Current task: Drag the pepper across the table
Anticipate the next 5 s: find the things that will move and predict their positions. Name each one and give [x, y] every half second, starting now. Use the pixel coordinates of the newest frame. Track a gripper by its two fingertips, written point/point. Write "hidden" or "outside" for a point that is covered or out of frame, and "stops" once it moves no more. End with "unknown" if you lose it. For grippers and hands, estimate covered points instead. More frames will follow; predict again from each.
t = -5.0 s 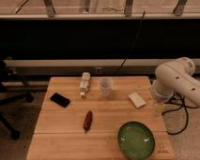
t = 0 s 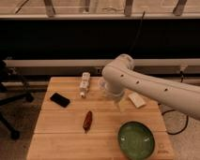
robot's right gripper: [120, 113]/[103, 97] [116, 114]/[98, 100] [113, 115]/[94, 103] [110, 117]/[90, 106] [107, 118]/[87, 110] [106, 119]/[85, 112] [104, 120]/[84, 114] [104, 120]/[83, 115] [103, 120]/[82, 116] stops

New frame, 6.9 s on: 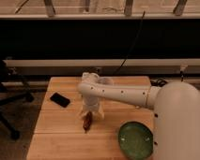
dark red pepper: [88, 121] [88, 121] [88, 121] [88, 122] [89, 122] [89, 122] [89, 122] [89, 123] [89, 123] [89, 124] [89, 125]
robot's right gripper: [102, 119]/[81, 117] [101, 119]/[81, 117] [101, 119]/[81, 117] [100, 119]/[80, 118] [95, 119]/[85, 119] [91, 119]/[90, 119] [91, 119]/[90, 119] [91, 120]/[90, 120] [91, 120]/[90, 120] stops

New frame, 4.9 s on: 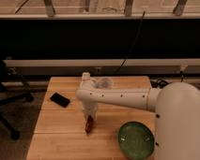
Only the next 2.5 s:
dark red pepper: [89, 125] [88, 128] [87, 131] [87, 135] [87, 137] [87, 139]
robot's right gripper: [91, 121]/[89, 121] [90, 123]/[89, 123] [89, 126]/[88, 126] [88, 129]/[87, 129] [90, 132]/[85, 132] [97, 133]/[80, 134]

